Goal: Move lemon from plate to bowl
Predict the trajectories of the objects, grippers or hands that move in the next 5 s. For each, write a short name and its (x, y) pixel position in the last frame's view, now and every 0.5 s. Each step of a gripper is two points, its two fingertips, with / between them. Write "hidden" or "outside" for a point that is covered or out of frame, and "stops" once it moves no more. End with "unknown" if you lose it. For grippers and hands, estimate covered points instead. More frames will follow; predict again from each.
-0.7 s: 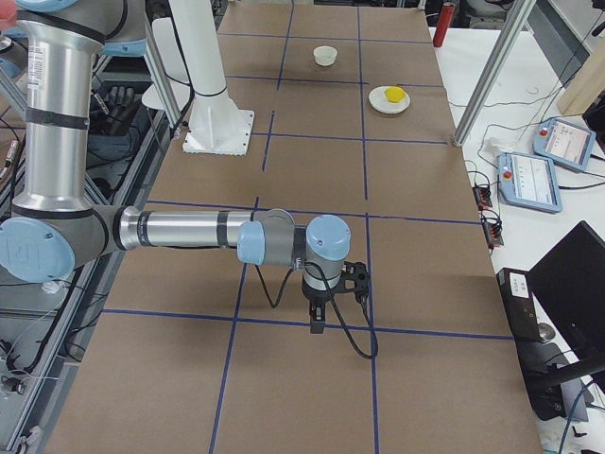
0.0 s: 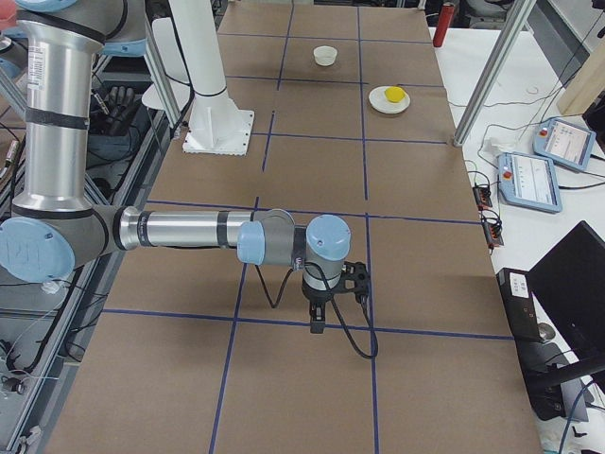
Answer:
yellow lemon: (395, 95) (395, 95) (395, 95) (395, 95) (395, 95) (395, 95) (395, 95) (396, 93) (401, 81) (383, 62) (358, 41)
right gripper: outside outside (381, 22)/(381, 16) (384, 38)/(384, 32) (389, 70)/(389, 63) (393, 92)/(393, 85) (393, 96)/(393, 89) (394, 98)/(394, 91) (399, 85)/(399, 79) (382, 66)/(382, 60) (356, 45)/(356, 40)

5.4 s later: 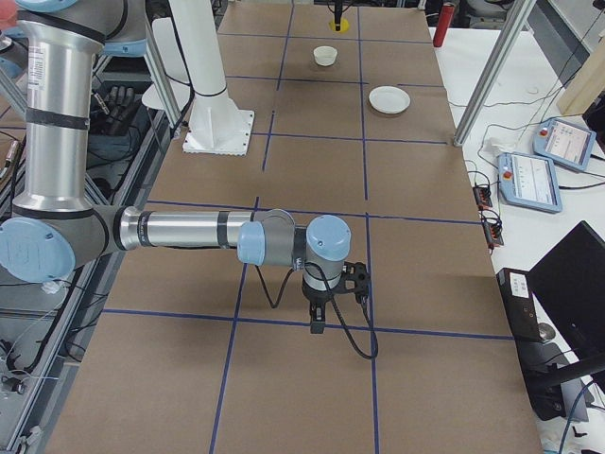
yellow lemon: (339, 26) (334, 34) (329, 42) (324, 51) stops
right gripper: (337, 30)/(337, 25) (333, 38)/(333, 32) (329, 46)/(329, 40) (324, 54)/(324, 48) (325, 55)/(325, 48) (330, 42)/(330, 36) (336, 27)/(336, 22) outside outside outside outside

